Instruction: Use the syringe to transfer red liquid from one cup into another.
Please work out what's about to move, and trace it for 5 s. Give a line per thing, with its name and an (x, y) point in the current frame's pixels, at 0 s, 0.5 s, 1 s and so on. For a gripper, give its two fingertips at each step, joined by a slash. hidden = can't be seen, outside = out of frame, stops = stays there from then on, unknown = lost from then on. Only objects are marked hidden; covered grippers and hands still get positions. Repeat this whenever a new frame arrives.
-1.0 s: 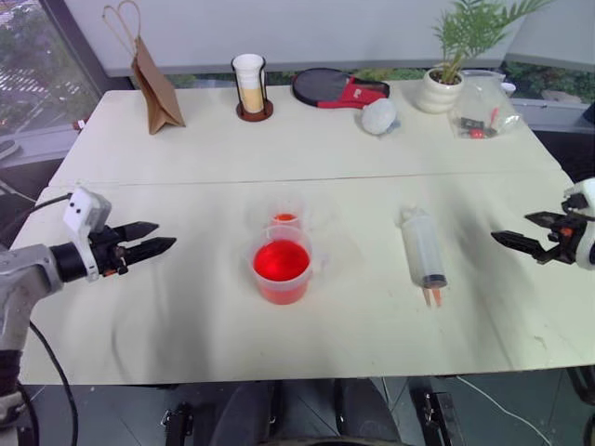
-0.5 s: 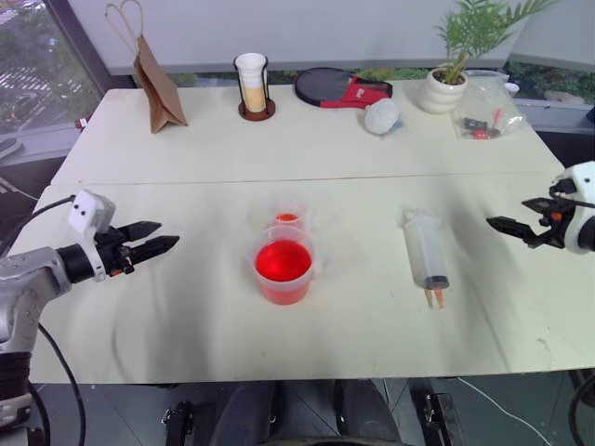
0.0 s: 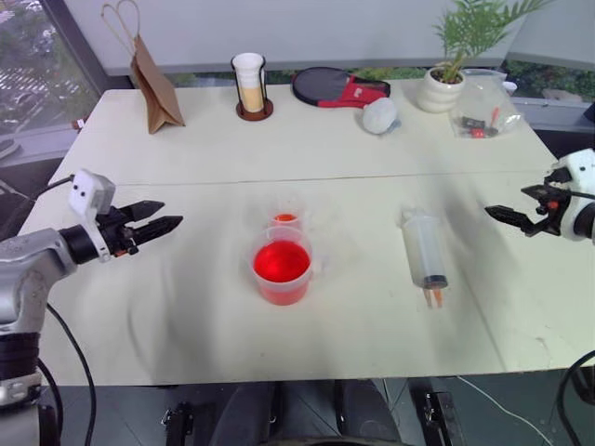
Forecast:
large clear plastic syringe: (429, 253) (429, 253) (429, 253) (417, 206) (373, 125) (317, 167) (278, 200) (273, 213) (278, 207) (280, 187) (282, 158)
left gripper: (183, 218)/(165, 203) (235, 198)/(230, 169) (267, 225)/(266, 190) (258, 210)/(253, 178) (245, 181)/(238, 149) (241, 162)/(234, 129) (251, 153)/(244, 121) (278, 161)/(274, 136) (283, 149)/(281, 142) (272, 138)/(268, 128) (242, 138)/(235, 124)
right gripper: (484, 209)/(521, 190) (444, 213)/(467, 196) (403, 247)/(412, 239) (397, 195)/(406, 189) (361, 120)/(375, 111) (302, 167)/(321, 151) (261, 203)/(284, 183) (256, 218)/(278, 197) (261, 213)/(284, 192) (264, 196)/(287, 177) (266, 166)/(289, 149)

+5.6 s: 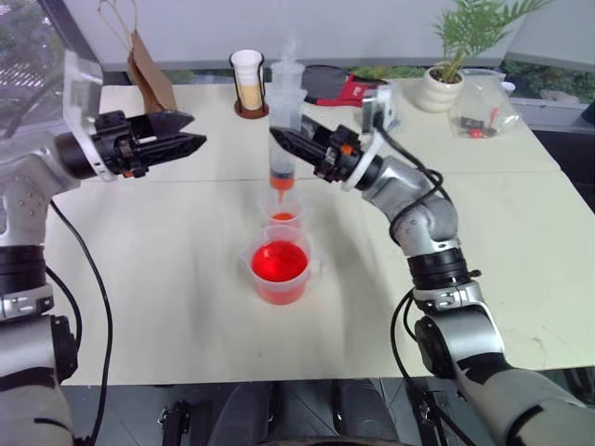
large clear plastic syringe: (284, 123) (277, 138) (275, 142) (272, 146) (271, 155) (274, 125) (299, 113) (415, 206) (421, 239) stops
left gripper: (206, 138)/(194, 118) (250, 67)/(238, 39) (273, 79)/(269, 59) (267, 87)/(264, 77) (263, 106)/(260, 98) (234, 102)/(227, 92) (217, 114)/(207, 99) (284, 203)/(283, 174) (288, 206)/(288, 179) (240, 198)/(233, 177) (198, 211)/(183, 198)
right gripper: (269, 129)/(293, 115) (262, 147)/(284, 131) (260, 152)/(282, 136) (258, 154)/(280, 138) (257, 159)/(278, 141) (258, 126)/(284, 110) (281, 110)/(308, 96) (395, 193)/(404, 187) (403, 216)/(413, 209) (427, 204)/(446, 193) (460, 205)/(492, 189)

